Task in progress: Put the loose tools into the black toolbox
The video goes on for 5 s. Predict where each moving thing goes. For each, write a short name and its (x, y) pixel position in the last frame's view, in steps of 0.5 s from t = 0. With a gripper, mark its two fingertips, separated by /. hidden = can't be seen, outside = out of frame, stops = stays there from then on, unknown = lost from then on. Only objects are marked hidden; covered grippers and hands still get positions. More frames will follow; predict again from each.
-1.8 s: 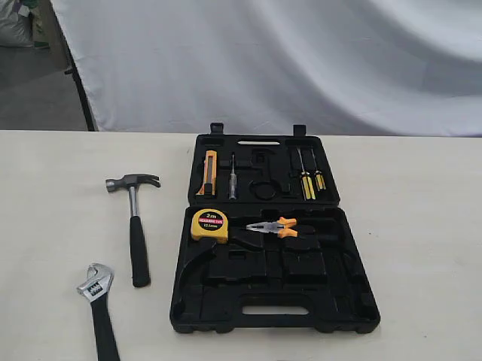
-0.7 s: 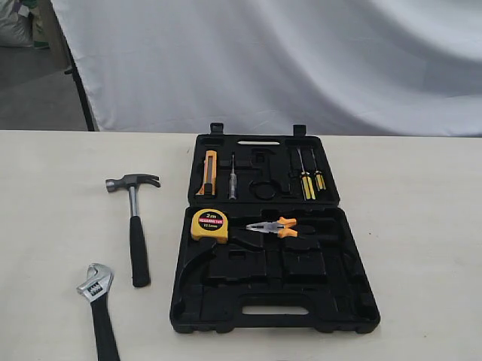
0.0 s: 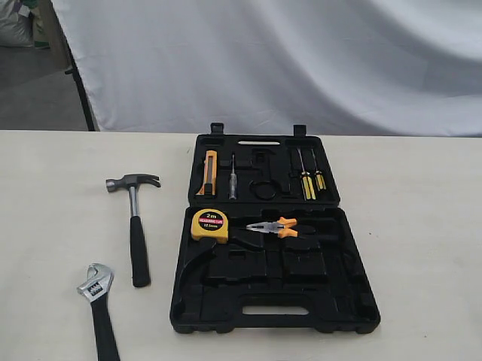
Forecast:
roll of electrical tape: hidden hidden hidden hidden hidden hidden hidden (279, 359) (283, 284) hidden (279, 178)
robot's right gripper: outside (444, 314)/(444, 314) (328, 345)/(330, 344) outside/(313, 354) outside/(301, 354) outside/(298, 356) outside outside (245, 328)/(280, 295) (282, 179)/(319, 171) (255, 171)/(282, 164)

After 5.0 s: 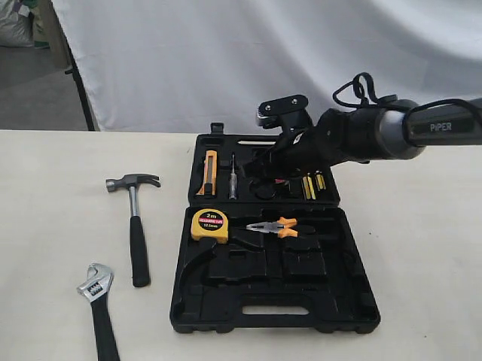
roll of electrical tape: (279, 178) hidden hidden (264, 186) (264, 186) (264, 186) hidden hidden (264, 186) stops
robot's right gripper: (255, 171)/(282, 164) (250, 185)/(276, 177) (249, 184)/(275, 177) (241, 186)/(283, 173) (236, 164)/(283, 150) (197, 185)/(245, 162) (112, 250)/(160, 201) (108, 262)/(156, 216) (66, 318)/(113, 256) (66, 318)/(110, 260) (75, 317)/(101, 282)

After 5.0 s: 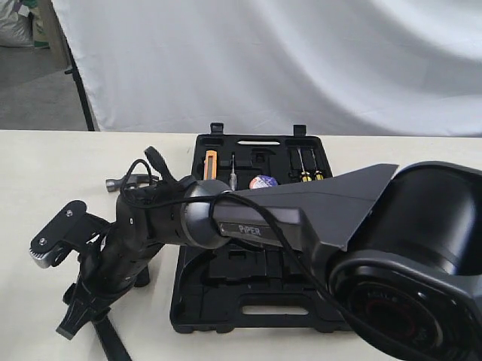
adjustable wrench with black handle: (102, 323) (109, 347) (111, 342) (84, 353) (91, 357) (98, 359) (105, 359) (109, 359) hidden (242, 302) (269, 274)
robot's right gripper: (75, 317)/(101, 282) (70, 341)/(94, 301) (86, 326)/(108, 290) (60, 341)/(82, 304) (86, 327)/(88, 324) (64, 356)/(88, 318) outside/(103, 305) outside/(90, 325) outside/(126, 327) (207, 267)/(211, 233) (228, 268)/(222, 235)

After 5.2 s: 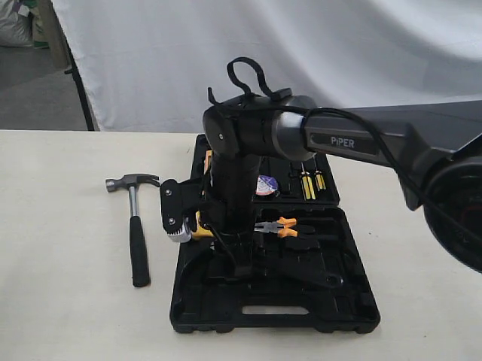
adjustable wrench with black handle: (275, 265) (281, 263) (286, 260) (287, 259) (287, 259) (287, 259) (287, 259) (282, 259) (282, 258) (279, 250) (278, 250)
robot's right gripper: (232, 265)/(226, 233) (242, 260)/(235, 228) (250, 259)/(241, 228) (258, 253)/(242, 207) (300, 218)/(300, 217) (313, 271)/(313, 271) (342, 287)/(342, 287) (328, 253)/(328, 253) (329, 264)/(329, 264) (324, 254)/(324, 254) (291, 252)/(291, 252)

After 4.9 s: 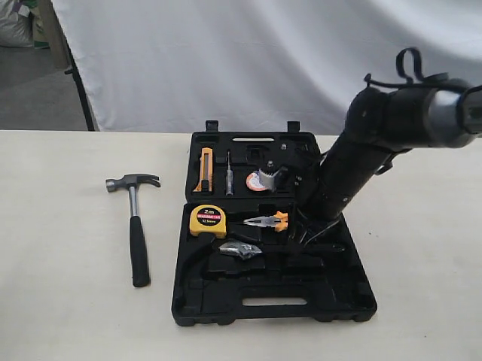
adjustable wrench with black handle: (279, 250) (277, 250) (277, 250) (277, 250) (277, 250) (281, 248) (287, 247) (290, 247) stops
claw hammer with black grip: (136, 227) (136, 227) (136, 227) (136, 227) (136, 227) (136, 227) (136, 235) (131, 258) (126, 281) (202, 303) (273, 210)
open black toolbox: (268, 231) (267, 231) (267, 231) (267, 231) (267, 231) (271, 230) (277, 229) (279, 229) stops
robot's right gripper: (292, 238)/(292, 238) (285, 262)/(285, 262) (190, 248)/(190, 248) (130, 203)/(130, 203) (77, 205)/(113, 178) (112, 208)/(143, 188) (96, 247)/(105, 240) (26, 250)/(37, 242) (58, 288)/(68, 279) (152, 326)/(158, 313) (245, 224)/(247, 215)

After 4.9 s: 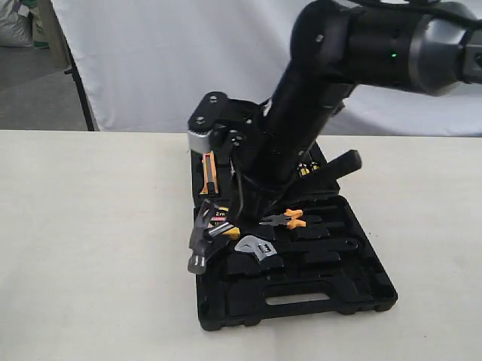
adjustable wrench with black handle: (293, 247) (293, 247) (291, 247) (291, 247) (291, 247) (291, 247) (291, 247) (288, 249) (277, 251) stops
claw hammer with black grip: (270, 202) (285, 241) (283, 262) (282, 265) (280, 268) (279, 270) (279, 270) (275, 271) (263, 273) stops
open black toolbox: (282, 229) (282, 229) (281, 230) (281, 230) (280, 231) (280, 231) (280, 231) (277, 232) (267, 233) stops
robot's right gripper: (230, 222)/(233, 212) (254, 254)/(256, 243) (257, 275)/(256, 265) (258, 280)/(257, 270) (255, 306)/(248, 244) (314, 218)/(315, 213) (367, 200)/(369, 198) (365, 238)/(367, 236) (358, 228)/(360, 226) (271, 203)/(273, 201) (249, 236)/(249, 233)

